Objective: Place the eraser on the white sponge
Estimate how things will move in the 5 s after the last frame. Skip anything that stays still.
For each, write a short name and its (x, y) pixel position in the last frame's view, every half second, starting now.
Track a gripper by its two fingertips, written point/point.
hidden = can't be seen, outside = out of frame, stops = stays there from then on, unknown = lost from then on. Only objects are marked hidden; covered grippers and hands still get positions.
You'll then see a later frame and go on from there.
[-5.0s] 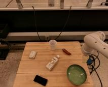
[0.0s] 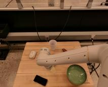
robot's right gripper: (54, 74)/(46, 64) (52, 76)/(44, 67) (49, 75)/(44, 70) (45, 74)/(44, 73) (44, 75)/(43, 74) (43, 75)/(42, 74) (42, 75)/(41, 74) (42, 76)/(40, 74) (46, 81)/(38, 72) (45, 86)/(38, 75) outside/(39, 76)

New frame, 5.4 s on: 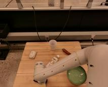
robot's right gripper: outside/(41, 77) outside/(41, 76) (42, 86)/(41, 79) (42, 83)/(41, 82) (42, 83)/(42, 82) (42, 83)/(42, 82) (42, 82)/(42, 82) (42, 82)/(42, 81) stops

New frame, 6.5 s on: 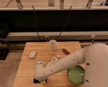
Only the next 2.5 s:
black rectangular eraser: (40, 80) (38, 79) (36, 76) (33, 69) (32, 63) (32, 59)
robot's right gripper: (42, 81)/(42, 80) (41, 81)/(41, 80) (38, 79)/(38, 78) (36, 71)/(36, 70) (34, 64)/(34, 64) (34, 59)/(33, 59)

